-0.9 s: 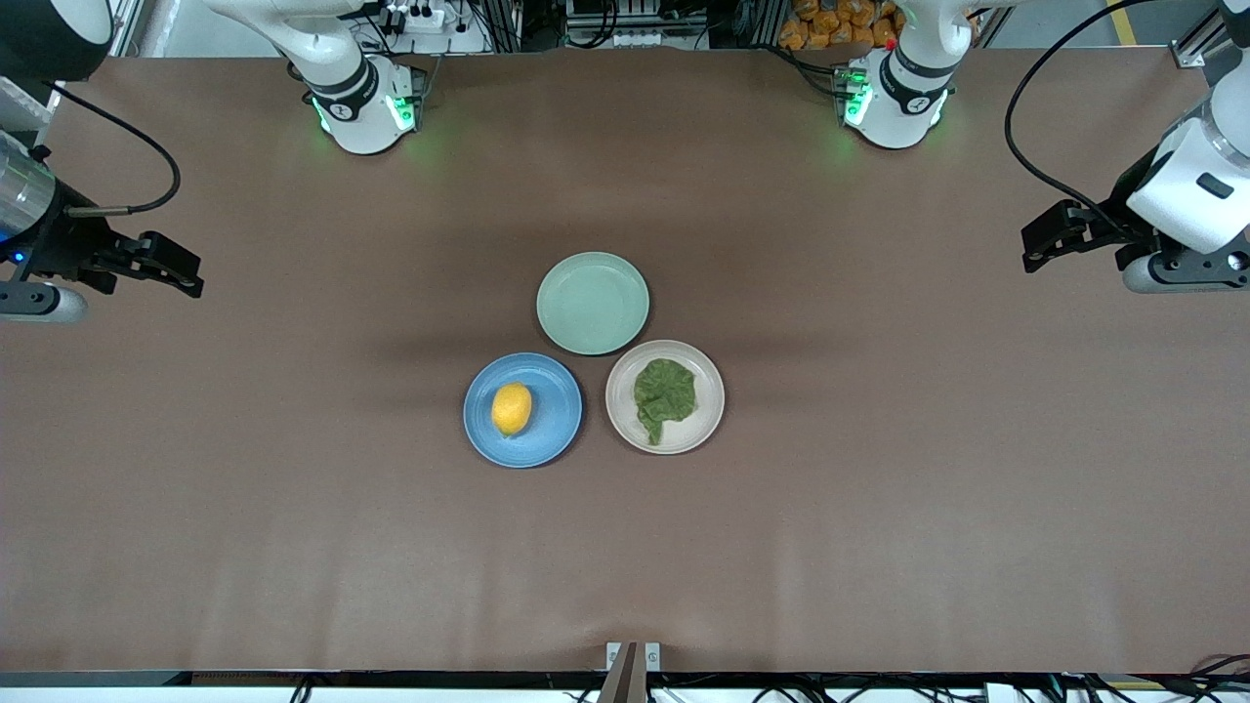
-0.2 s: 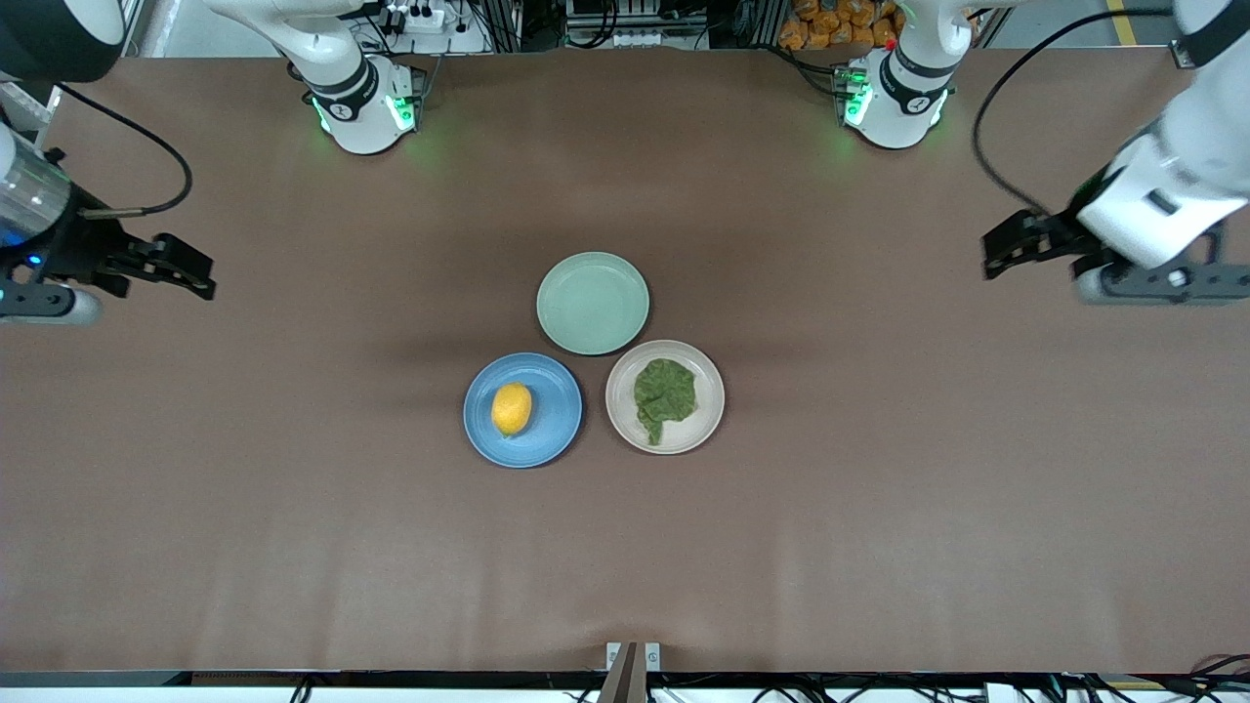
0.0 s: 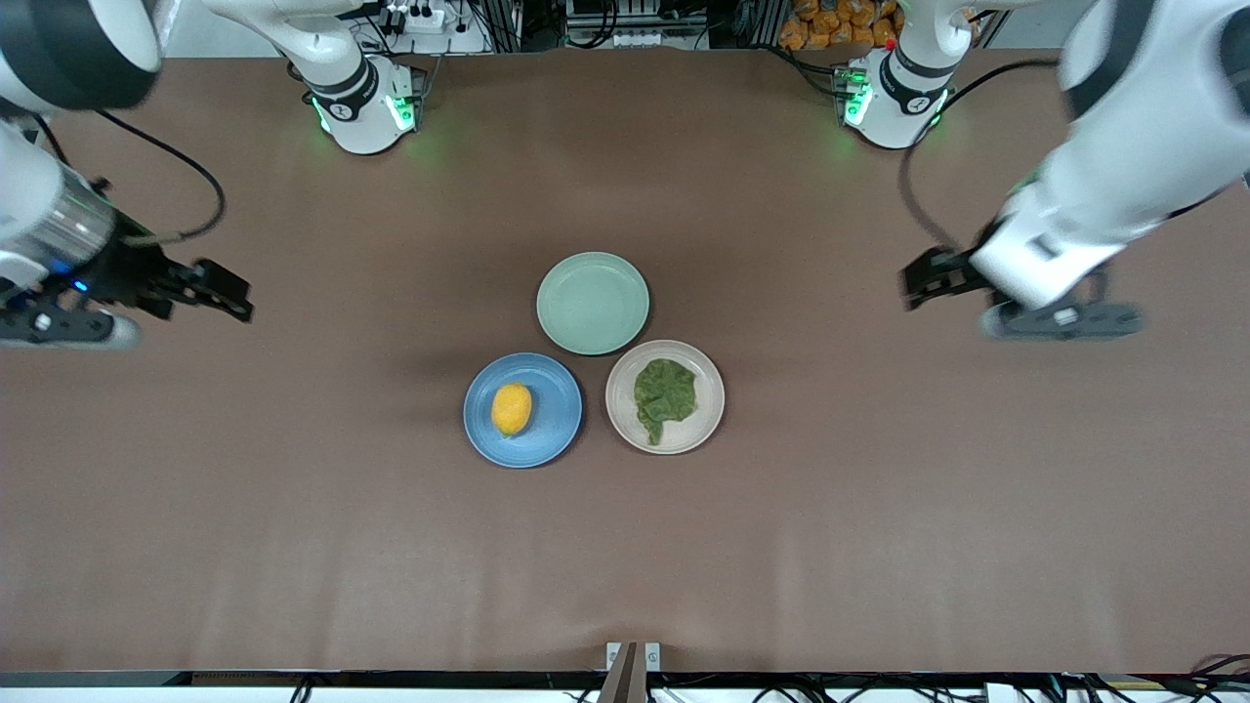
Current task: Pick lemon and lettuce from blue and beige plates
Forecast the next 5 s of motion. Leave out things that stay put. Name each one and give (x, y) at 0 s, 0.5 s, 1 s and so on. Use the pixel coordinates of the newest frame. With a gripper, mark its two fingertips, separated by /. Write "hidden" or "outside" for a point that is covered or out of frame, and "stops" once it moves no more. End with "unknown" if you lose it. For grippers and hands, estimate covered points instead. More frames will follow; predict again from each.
yellow lemon: (512, 408) (512, 408) (512, 408) (512, 408) (512, 408) (512, 411) (451, 407) (336, 410) (301, 405) (288, 401) (289, 401)
green lettuce leaf: (664, 396) (664, 396) (664, 396) (664, 396) (664, 396) (664, 396) (713, 391) (865, 397) (882, 404) stops
robot's left gripper: (910, 305)/(986, 305) (729, 352)/(792, 346) (638, 371)/(691, 367) (626, 393)/(676, 397) (636, 409)/(680, 416) (656, 418)/(660, 418) (698, 407)/(700, 407) (875, 431)/(877, 430) (893, 420)/(909, 418) (928, 427)/(991, 415) (1012, 340)/(1096, 320)
robot's right gripper: (176, 315)/(250, 317) (354, 398)/(413, 405) (463, 403)/(514, 419) (477, 413)/(524, 428) (488, 403)/(534, 418) (500, 405)/(531, 414) (443, 404)/(477, 412) (322, 410)/(358, 413) (282, 404)/(317, 405) (273, 399)/(307, 399) (249, 395)/(301, 395)

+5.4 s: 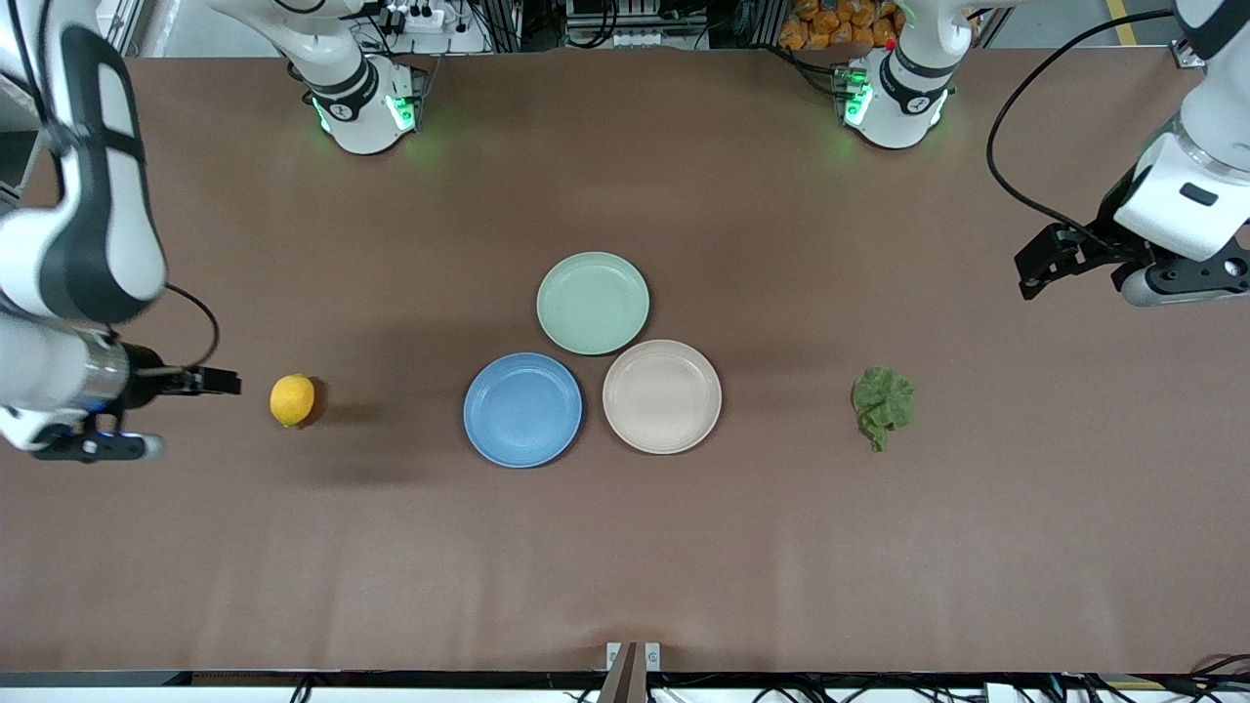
robot's left gripper: (1027, 294)/(1111, 285) (1035, 273)/(1118, 264) (1041, 265)/(1127, 257) (1041, 266)/(1126, 258) (1039, 267)/(1124, 259) (1038, 267)/(1122, 259) (1037, 267)/(1121, 259) (1035, 267)/(1120, 260) (1033, 267)/(1117, 259) (1014, 265)/(1099, 260) (1017, 266)/(1102, 261)
robot's right gripper: (174, 387)/(236, 387) (86, 295)/(162, 296) (104, 269)/(179, 276) (107, 278)/(181, 284) (111, 282)/(185, 287) stops

